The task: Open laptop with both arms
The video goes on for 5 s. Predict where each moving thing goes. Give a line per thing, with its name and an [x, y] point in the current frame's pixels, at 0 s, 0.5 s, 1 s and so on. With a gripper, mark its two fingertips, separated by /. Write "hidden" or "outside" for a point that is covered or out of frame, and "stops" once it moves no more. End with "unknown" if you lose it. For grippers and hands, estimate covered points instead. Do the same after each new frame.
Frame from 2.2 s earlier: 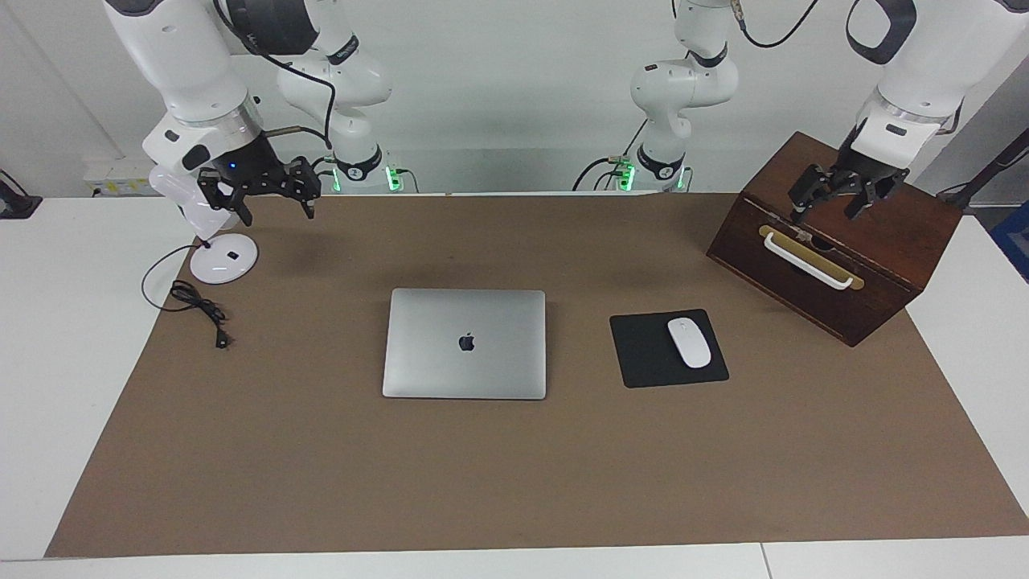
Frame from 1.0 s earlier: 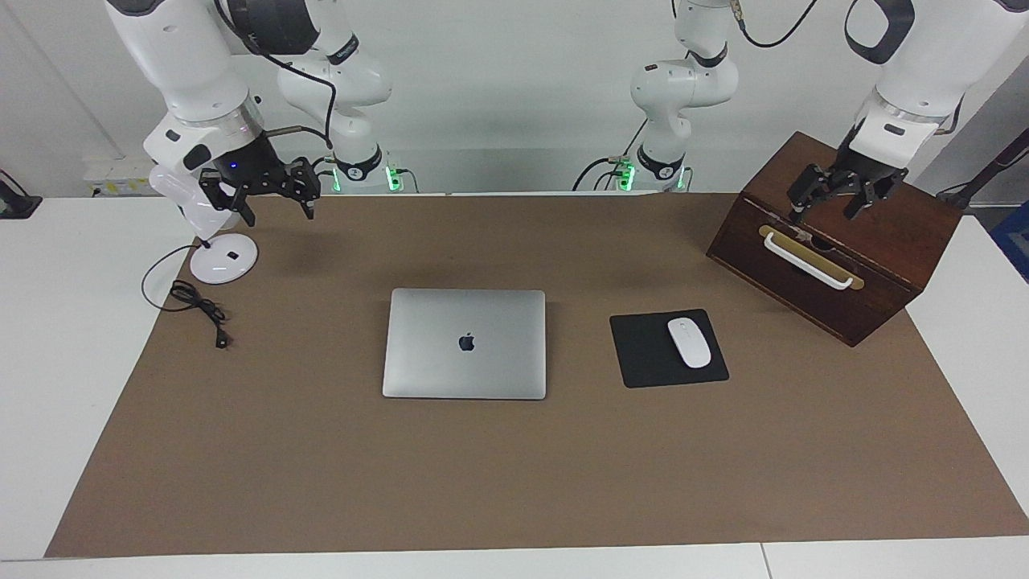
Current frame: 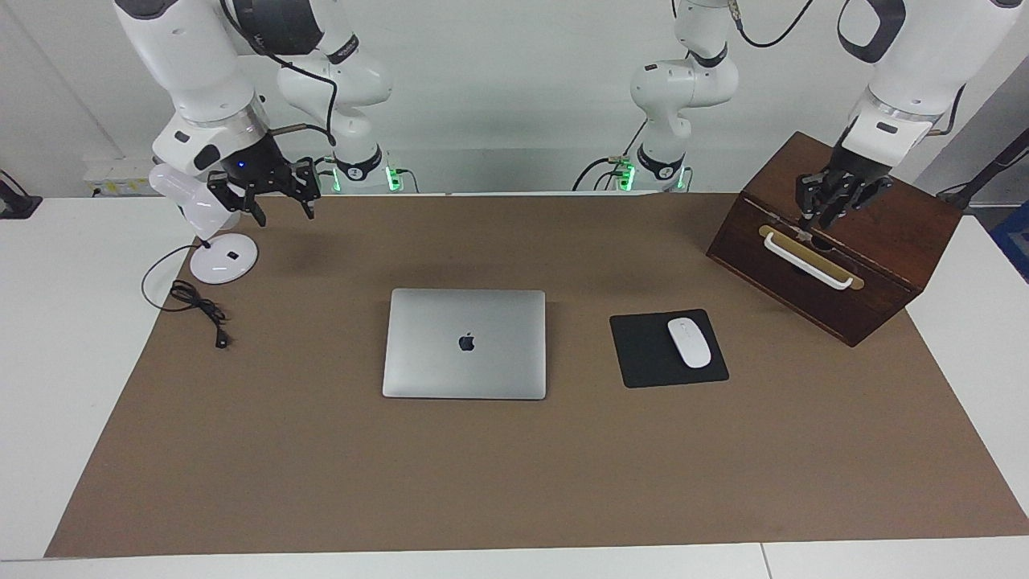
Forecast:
robot's left gripper: [805, 225]/[825, 224] [811, 226]/[811, 225] [788, 255]/[789, 255] [713, 273]/[714, 273] [654, 276]/[655, 276] [620, 285]/[621, 285] [595, 292]/[596, 292] [573, 284]/[573, 284] [560, 280]/[560, 281] [542, 281]/[542, 281] [533, 296]/[533, 296]
robot's right gripper: [265, 221]/[309, 214] [303, 215]/[339, 216] [340, 216]/[369, 224] [382, 221]/[403, 232] [425, 238]/[442, 249] [437, 259]/[449, 272] [448, 273]/[459, 287] [456, 278]/[467, 292] [457, 284]/[466, 297] stops

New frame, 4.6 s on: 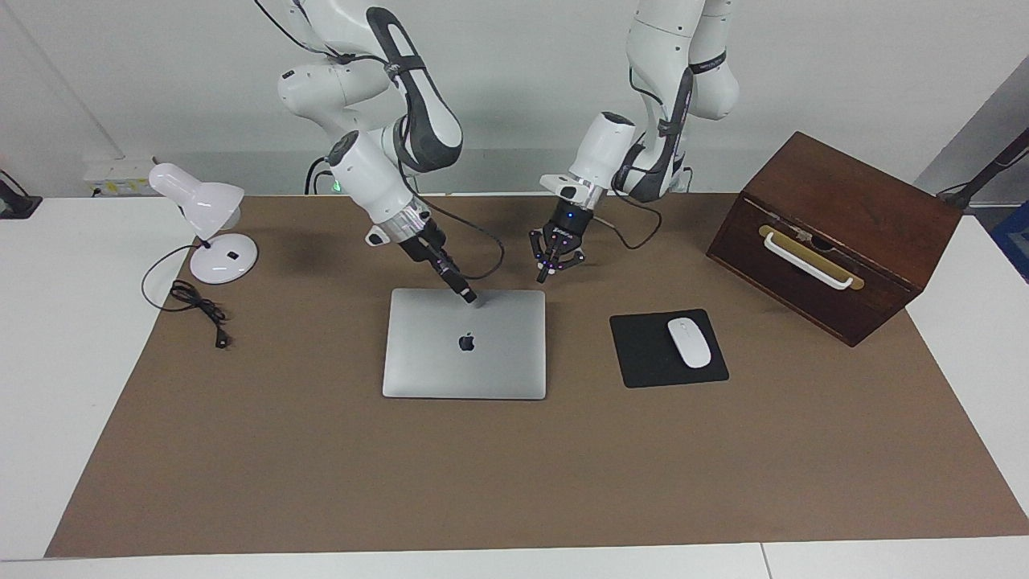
robot's left gripper: [539, 283]/[540, 283] [532, 298]/[532, 299] [532, 309]/[532, 309] [538, 317]/[538, 317] stops
robot's right gripper: [463, 286]/[471, 299] [462, 287]/[471, 300] [461, 287]/[471, 300] [462, 289]/[471, 302] [461, 290]/[471, 303] [460, 294]/[470, 306] [465, 302]/[474, 313] [459, 319]/[467, 328] [453, 334]/[461, 342] [438, 351]/[447, 359] [439, 355]/[450, 362]

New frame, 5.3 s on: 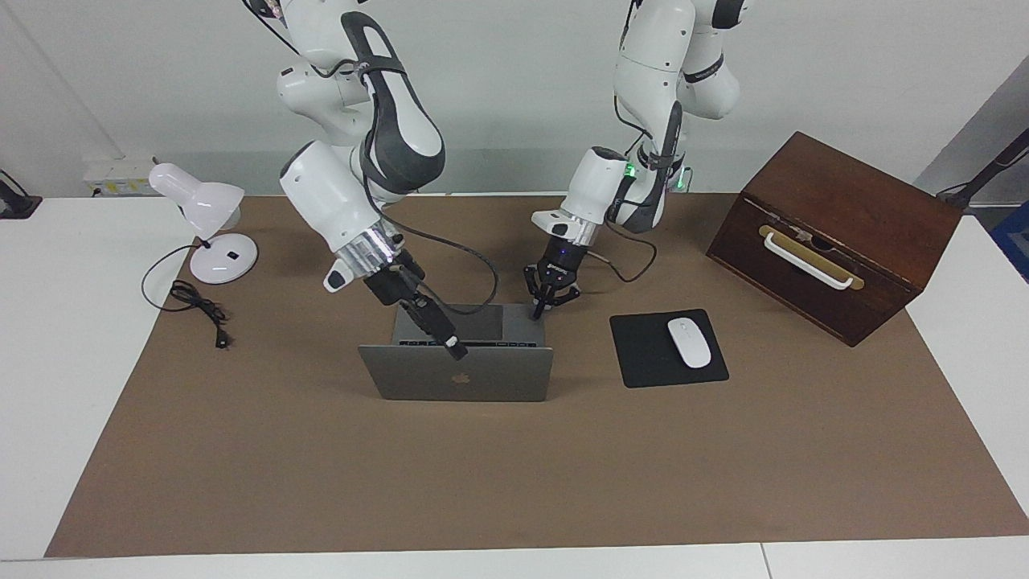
robot's left gripper: [536, 319]/[537, 319] [535, 320]/[536, 320] [531, 319]/[531, 319] [547, 308]/[547, 308] [573, 292]/[573, 292] [646, 259]/[646, 259] [688, 219]/[727, 227] [744, 209]/[795, 213] [775, 194]/[827, 194] [781, 197]/[833, 198] [782, 200]/[833, 199]
robot's right gripper: [449, 347]/[460, 355] [448, 330]/[465, 335] [432, 312]/[458, 315] [390, 278]/[426, 281] [342, 267]/[383, 265] [309, 258]/[353, 253] [268, 260]/[326, 252] [286, 261]/[342, 252] [282, 261]/[338, 254] [274, 267]/[331, 260] [281, 258]/[337, 251]

